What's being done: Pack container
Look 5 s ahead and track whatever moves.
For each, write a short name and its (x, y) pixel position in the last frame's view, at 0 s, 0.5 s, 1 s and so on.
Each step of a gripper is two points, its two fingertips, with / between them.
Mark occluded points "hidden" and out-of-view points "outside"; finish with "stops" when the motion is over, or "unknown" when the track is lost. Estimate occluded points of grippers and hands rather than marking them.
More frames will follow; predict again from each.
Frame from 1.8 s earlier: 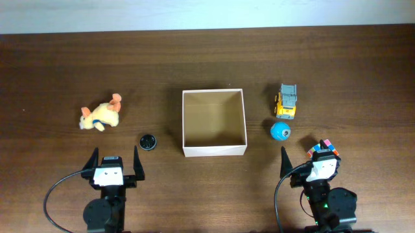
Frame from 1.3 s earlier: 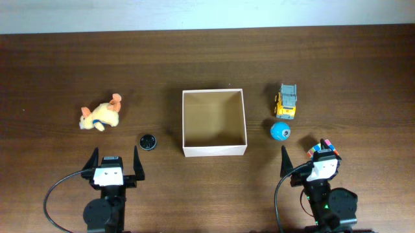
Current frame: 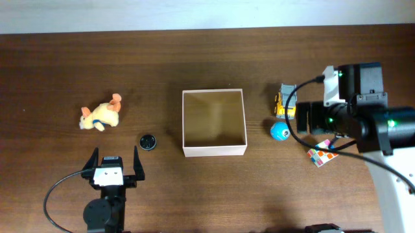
multicolored puzzle cube: (322, 153) (322, 153) (322, 153) (322, 153) (322, 153) (322, 153) (322, 153) (322, 153) (322, 153) (321, 148) (321, 136)
robot's right gripper: (298, 116)/(336, 113) (326, 128)/(366, 127) (311, 142)/(344, 138) (308, 151)/(336, 140) (310, 155)/(337, 146) (308, 155)/(335, 145) (311, 154)/(332, 146) (309, 158)/(333, 148) (313, 157)/(329, 150) (312, 151)/(326, 146) (313, 132)/(328, 134)

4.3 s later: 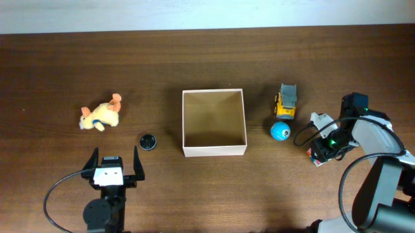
multicolored puzzle cube: (322, 153) (321, 137) (322, 134) (325, 127) (323, 102) (300, 79) (264, 88) (228, 96) (229, 104) stops
robot's right gripper: (313, 156)/(327, 150) (313, 137)/(328, 136) (314, 132)/(328, 134) (317, 124)/(332, 126) (326, 96)/(341, 99) (280, 76)/(295, 74) (228, 84)/(242, 76) (220, 100)/(233, 92) (221, 107)/(233, 100) (216, 105)/(230, 100) (217, 105)/(232, 103)

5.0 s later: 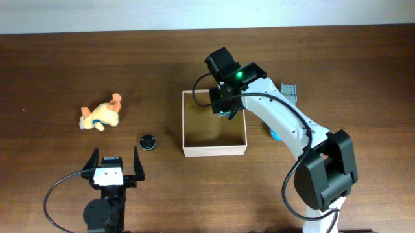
multicolored puzzle cube: (228, 106) (231, 107) (230, 108) (229, 110) (228, 110) (227, 111) (230, 110) (233, 109) stops
robot's right gripper: (217, 105)/(232, 103) (222, 107)/(236, 105) (220, 106)/(237, 104) (214, 106)/(237, 104) (194, 114)/(206, 109) (198, 114)/(203, 112) (206, 110)/(212, 108) (215, 107)/(220, 105) (210, 110)/(221, 107) (204, 97)/(217, 92) (253, 67)/(284, 64)

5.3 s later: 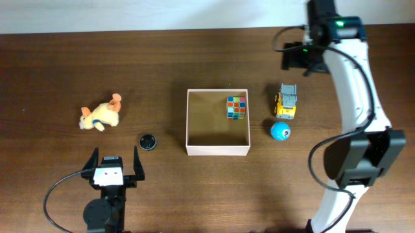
robot's right gripper: (289, 67)/(321, 71) (274, 83)/(302, 90) (263, 90)/(291, 93) (267, 89)/(295, 91) (274, 88)/(301, 94) (275, 96)/(302, 103) (274, 96)/(299, 103) (276, 96)/(296, 102) (276, 98)/(296, 102) stops

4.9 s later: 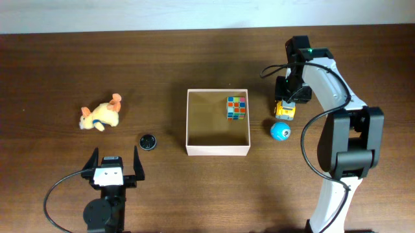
yellow and grey toy truck: (286, 103) (286, 103) (286, 103) (290, 85) (256, 71) (235, 83) (217, 96) (202, 105) (204, 107) (204, 106) (200, 109)
robot's right gripper: (279, 99)/(293, 101) (280, 99)/(292, 101) (281, 98)/(293, 99) (284, 78)/(296, 80) (247, 66)/(260, 65) (207, 85)/(220, 83) (195, 95)/(209, 95) (195, 99)/(208, 99) (197, 102)/(209, 102) (196, 102)/(208, 102) (191, 104)/(204, 104)

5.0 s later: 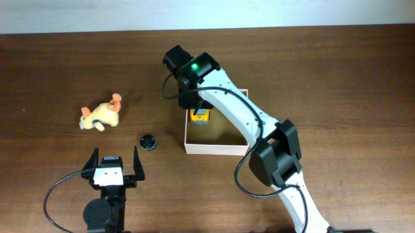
yellow and grey toy truck: (200, 109) (199, 113) (197, 118) (197, 118) (196, 118) (195, 117) (194, 117) (194, 117) (195, 117) (200, 115) (202, 115)
robot's right gripper: (191, 104)/(204, 104) (187, 105)/(207, 105) (193, 106)/(202, 105) (212, 110)/(219, 110) (212, 113)/(219, 112) (203, 118)/(210, 117) (203, 119)/(212, 118) (207, 120)/(215, 119) (204, 118)/(216, 116) (212, 113)/(226, 111) (213, 113)/(226, 110)

